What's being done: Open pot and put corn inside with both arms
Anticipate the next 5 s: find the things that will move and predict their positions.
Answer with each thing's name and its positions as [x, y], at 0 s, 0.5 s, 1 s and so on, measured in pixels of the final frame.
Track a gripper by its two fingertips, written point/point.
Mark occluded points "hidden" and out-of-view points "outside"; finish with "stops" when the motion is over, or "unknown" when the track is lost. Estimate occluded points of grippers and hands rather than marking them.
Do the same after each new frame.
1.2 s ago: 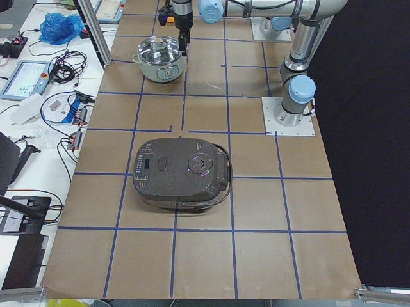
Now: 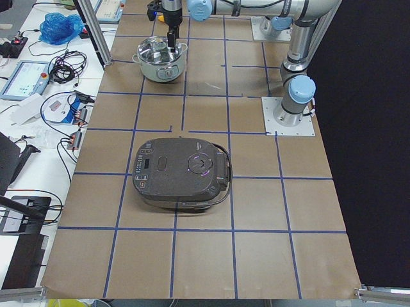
glass pot lid: [160, 49] [160, 49] [160, 49] [160, 49] [160, 49] [160, 49] [160, 49] [159, 51] [157, 59] [155, 67] [155, 86]
left gripper: [172, 52]/[174, 46] [161, 52]/[163, 46] [150, 52]/[152, 46] [143, 52]/[145, 45] [150, 48]/[152, 42] [155, 46]/[158, 40] [156, 45]/[158, 41] [156, 47]/[158, 43] [155, 55]/[156, 51] [154, 62]/[155, 58] [153, 82]/[154, 78]

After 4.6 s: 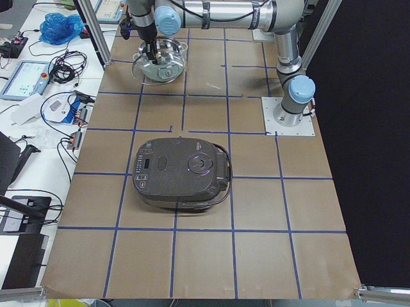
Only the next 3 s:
glass pot lid: [155, 68] [155, 89] [154, 109] stops
left gripper: [154, 63]/[155, 59] [152, 85]/[154, 81] [151, 106]/[152, 102] [150, 106]/[152, 101] [153, 99]/[155, 92] [167, 81]/[169, 74] [181, 63]/[183, 56]
right gripper: outside outside [160, 54]/[160, 50] [160, 45]/[161, 40] [163, 28]/[164, 22] outside outside

